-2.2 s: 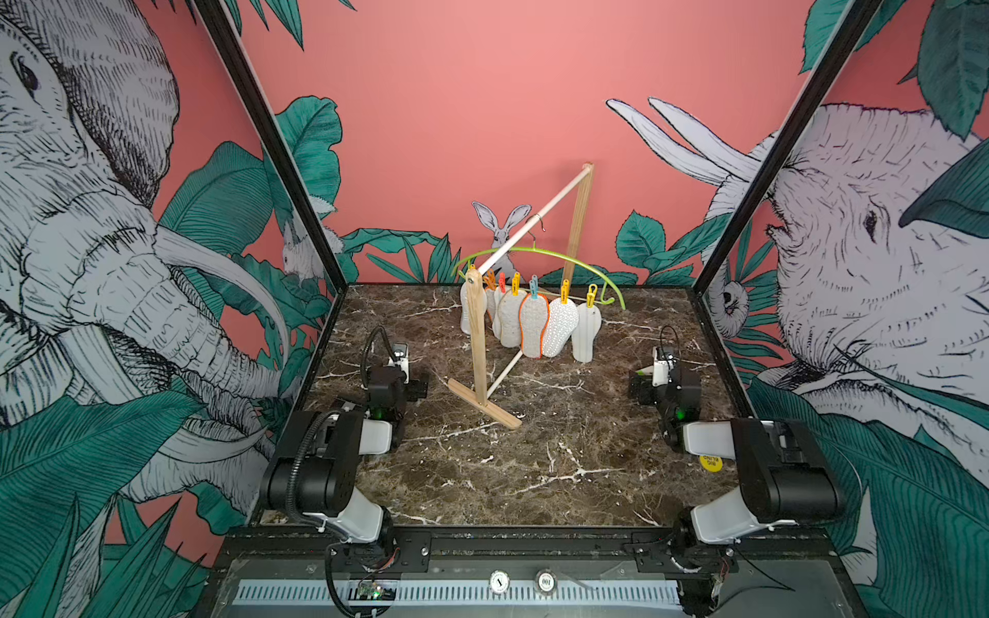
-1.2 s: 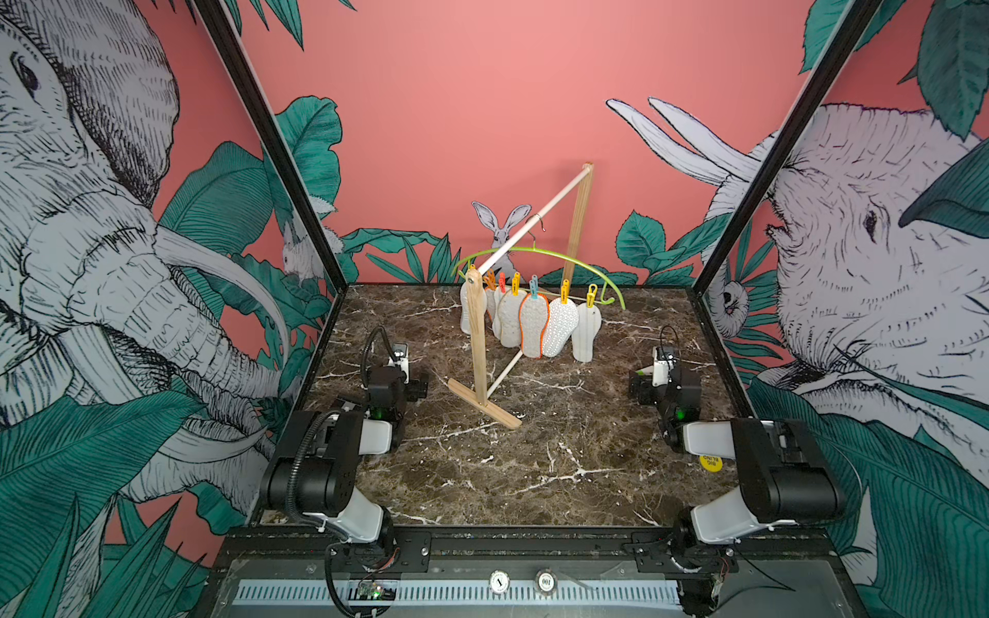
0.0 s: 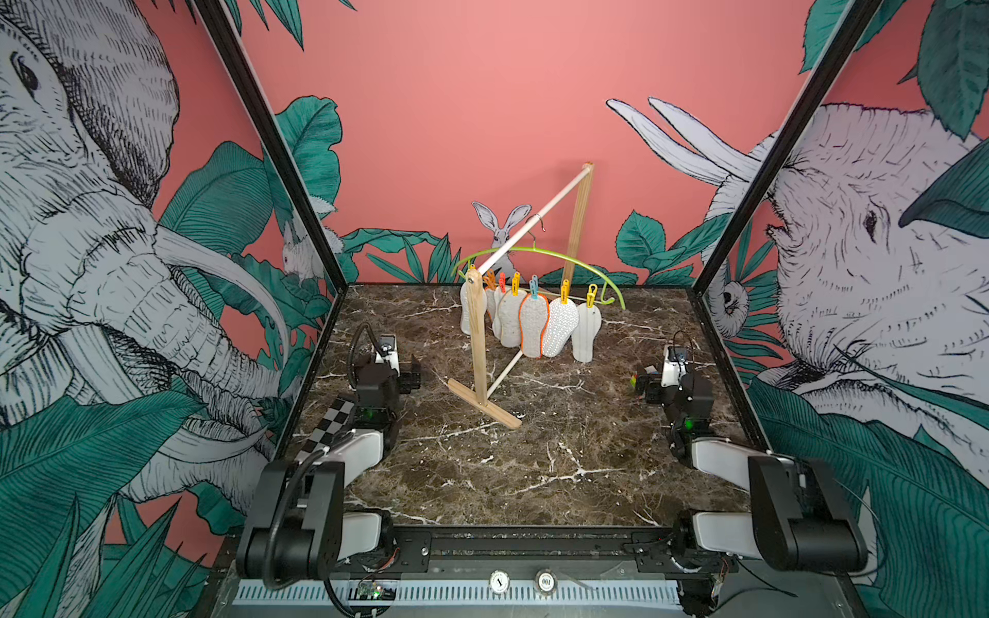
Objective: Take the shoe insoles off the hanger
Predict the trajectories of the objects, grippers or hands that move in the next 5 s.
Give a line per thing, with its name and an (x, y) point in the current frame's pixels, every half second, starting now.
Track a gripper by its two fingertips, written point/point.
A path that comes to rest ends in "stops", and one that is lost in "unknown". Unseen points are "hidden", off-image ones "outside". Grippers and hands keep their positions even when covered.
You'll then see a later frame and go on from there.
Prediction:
wooden rack: (522, 303) (522, 303) (522, 303) (522, 303) (522, 303) (515, 299) (506, 291) (500, 284) stops
green hanger with clips: (539, 277) (539, 277) (539, 277) (539, 277) (539, 277) (531, 272) (516, 267) (508, 265) stops
white striped insole: (586, 332) (586, 332) (586, 332) (586, 332) (586, 332) (576, 329) (562, 326) (545, 330) stops
orange-edged white insole: (559, 326) (559, 326) (559, 326) (559, 326) (559, 326) (549, 323) (536, 318) (523, 317) stops
robot's left gripper: (370, 356)/(411, 357) (365, 359)/(403, 346) (449, 416)/(461, 410) (488, 429)/(501, 424) (497, 393)/(510, 388) (473, 376)/(486, 368) (451, 361)/(463, 352) (436, 350)/(448, 341) (442, 353)/(461, 345) (416, 335)/(441, 333) (415, 313)/(436, 311)
robot's right gripper: (640, 366)/(679, 366) (672, 356)/(712, 373) (639, 384)/(659, 396) (617, 390)/(640, 402) (610, 385)/(630, 397) (609, 383)/(629, 395) (609, 375)/(629, 387) (601, 368)/(618, 379) (598, 314)/(621, 323) (589, 300)/(612, 310) (594, 321)/(617, 331)

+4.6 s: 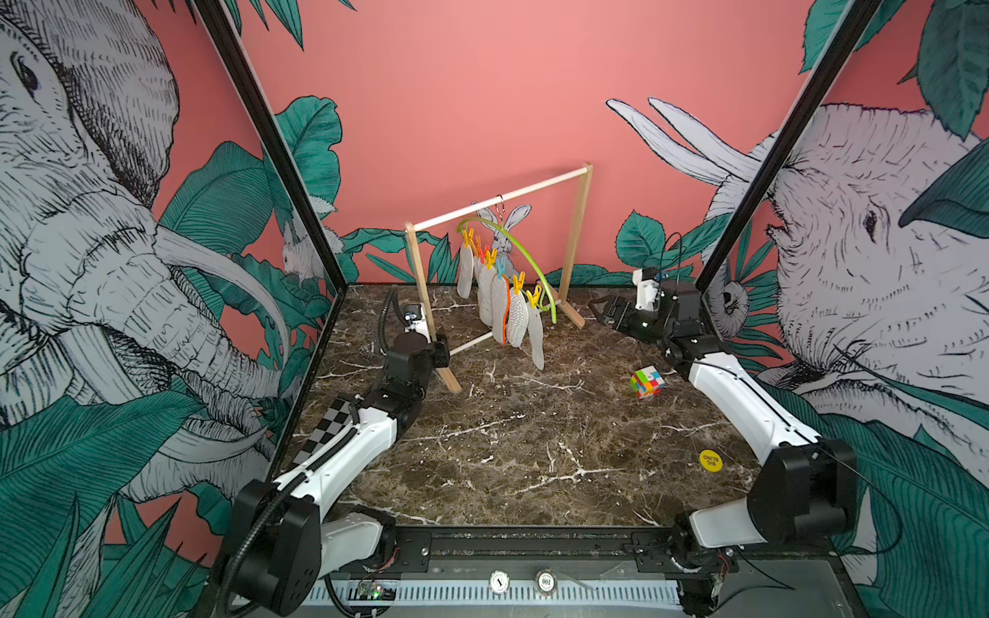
wooden rack: (499, 283) (497, 283) (498, 287) (504, 298) (510, 309) (513, 318) stops
green hanger with clips: (508, 266) (507, 265) (508, 270) (511, 286) (514, 301) (515, 314) (514, 317) (516, 313) stops
white striped insole: (535, 337) (540, 332) (542, 338) (537, 359) (532, 381) (525, 398) (523, 402) (528, 396) (535, 391) stops
orange-edged white insole: (518, 318) (521, 316) (521, 322) (519, 339) (517, 356) (515, 369) (514, 371) (516, 367) (521, 363) stops
robot's left gripper: (419, 330)/(443, 329) (413, 312)/(432, 309) (417, 307)/(422, 307) (417, 312)/(422, 312) (418, 323)/(423, 322) (418, 330)/(424, 330) (417, 332)/(426, 331) (420, 335)/(431, 333) (407, 343)/(435, 341) (379, 356)/(424, 350) (437, 383)/(470, 392)
robot's right gripper: (590, 303)/(613, 314) (594, 324)/(617, 334) (595, 328)/(618, 338) (598, 322)/(625, 331) (599, 321)/(628, 327) (600, 315)/(628, 320) (598, 307)/(618, 311) (596, 297)/(610, 300) (591, 302)/(620, 308) (609, 310)/(637, 315) (589, 354)/(612, 360)

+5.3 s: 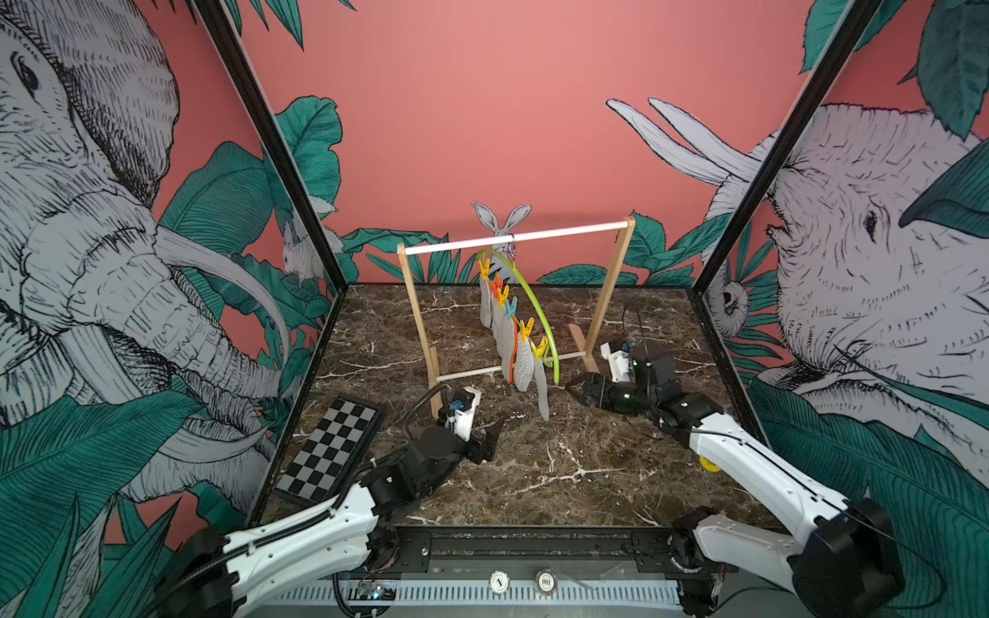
white striped insole: (541, 389) (539, 391) (527, 396) (518, 397) (515, 397) (513, 397) (507, 392) (499, 385) (492, 382) stops
orange-edged white insole: (524, 363) (522, 363) (516, 366) (512, 368) (512, 368) (512, 368) (509, 368) (504, 365) stops
robot's left gripper: (473, 403)/(504, 419) (494, 403)/(525, 420) (501, 410)/(530, 429) (497, 410)/(523, 423) (498, 409)/(525, 420) (498, 411)/(517, 417) (504, 408)/(506, 409) (490, 404)/(491, 404) (481, 399)/(482, 399) stops
robot's right gripper: (566, 387)/(589, 393) (543, 393)/(565, 399) (530, 400)/(552, 404) (521, 400)/(544, 403) (519, 403)/(542, 406) (518, 402)/(540, 406) (522, 395)/(545, 398) (538, 369)/(564, 377) (558, 349)/(577, 366) (550, 336)/(559, 353) (539, 343)/(548, 358)

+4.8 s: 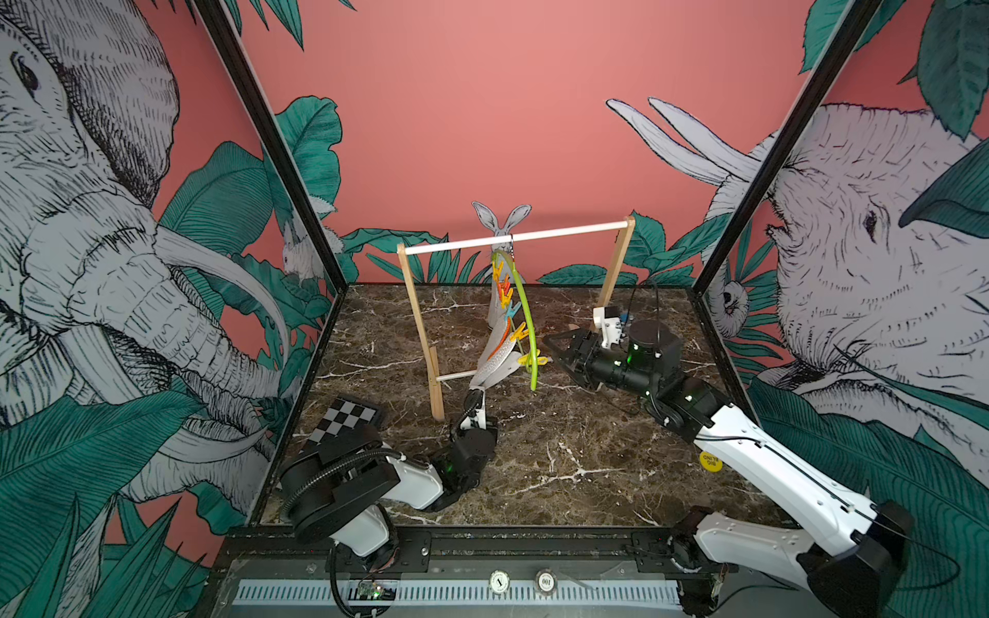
white striped insole: (490, 382) (489, 382) (489, 382) (488, 382) (486, 383) (485, 383) (479, 385) (466, 388) (453, 390) (447, 388) (483, 357)
robot's left gripper: (479, 400)/(480, 400) (479, 401)/(480, 401) (479, 401)/(480, 401) (479, 401)/(480, 402) (479, 402)/(480, 402) (476, 404)/(477, 404) (474, 406)/(475, 406) (469, 412)/(470, 412) (466, 418)/(467, 418) (461, 423)/(462, 423) (480, 405)/(481, 406)
robot's right gripper: (543, 340)/(552, 355) (536, 346)/(545, 360) (532, 350)/(540, 362) (532, 351)/(538, 361) (533, 352)/(537, 360) (533, 353)/(537, 359) (530, 347)/(540, 363) (531, 345)/(546, 367) (530, 347)/(547, 367) (536, 359)/(556, 373) (549, 346)/(564, 353)

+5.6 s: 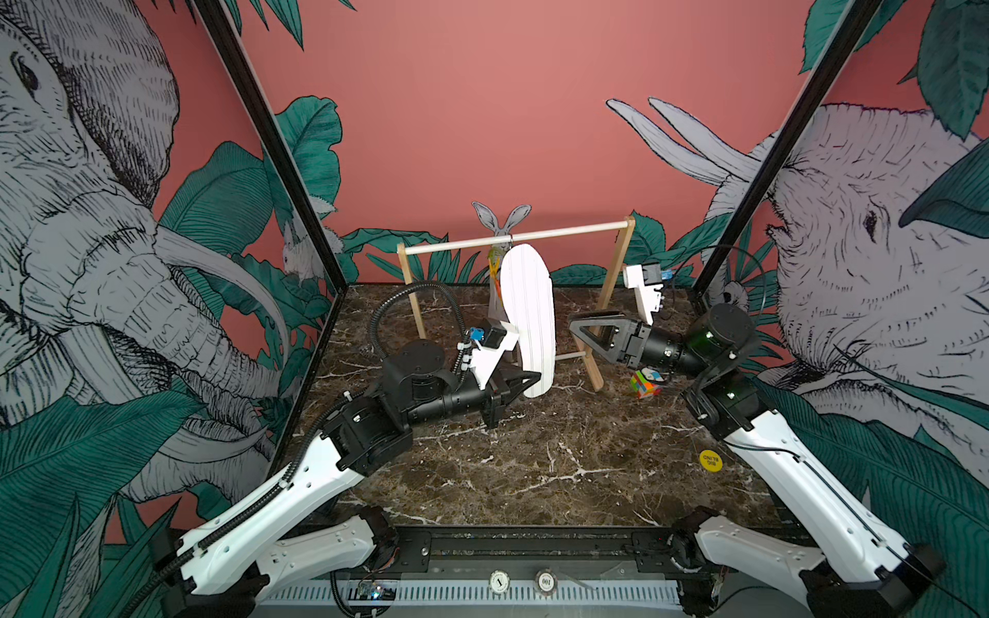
white striped insole: (529, 317) (546, 312) (549, 309) (567, 323) (596, 354) (586, 411) (581, 437) stops
robot's left gripper: (540, 375)/(540, 376) (557, 372)/(558, 373) (559, 369)/(560, 370) (528, 340)/(555, 375) (448, 352)/(490, 373) (444, 397)/(483, 407) (444, 401)/(481, 406) (445, 404)/(481, 408) (445, 404)/(481, 409) (444, 401)/(482, 409) (449, 393)/(488, 406)
robot's right gripper: (570, 324)/(568, 318) (569, 324)/(566, 320) (567, 320)/(567, 319) (577, 323)/(577, 323) (606, 355)/(606, 355) (592, 407)/(593, 407) (587, 431)/(588, 432) (592, 438)/(593, 438) (593, 441)/(598, 444) (592, 438)/(607, 447) (593, 416)/(613, 427)

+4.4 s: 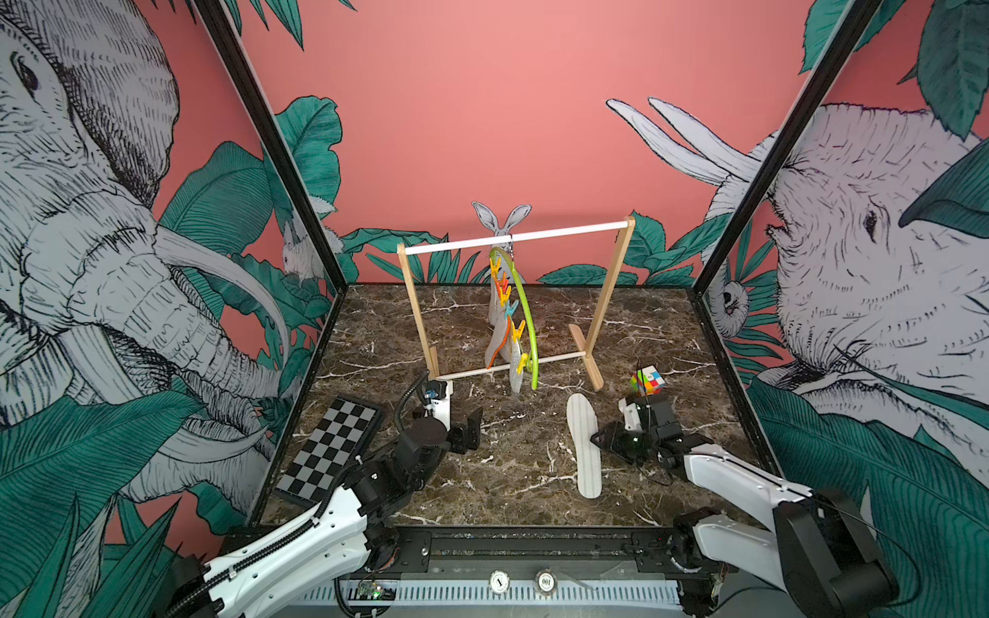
robot's left gripper: (445, 403)/(481, 409) (446, 393)/(485, 405) (467, 388)/(502, 406) (484, 380)/(515, 396) (491, 376)/(522, 390) (496, 372)/(527, 383) (494, 374)/(525, 381) (500, 376)/(515, 379) (495, 379)/(499, 380) (489, 379)/(491, 379) (484, 379)/(485, 379)
robot's right gripper: (592, 439)/(604, 446) (593, 421)/(614, 433) (587, 383)/(607, 394) (577, 378)/(598, 389) (576, 374)/(600, 387) (574, 370)/(597, 383) (572, 369)/(595, 382) (571, 369)/(590, 381) (568, 358)/(582, 370) (557, 332)/(567, 345) (537, 318)/(546, 333)

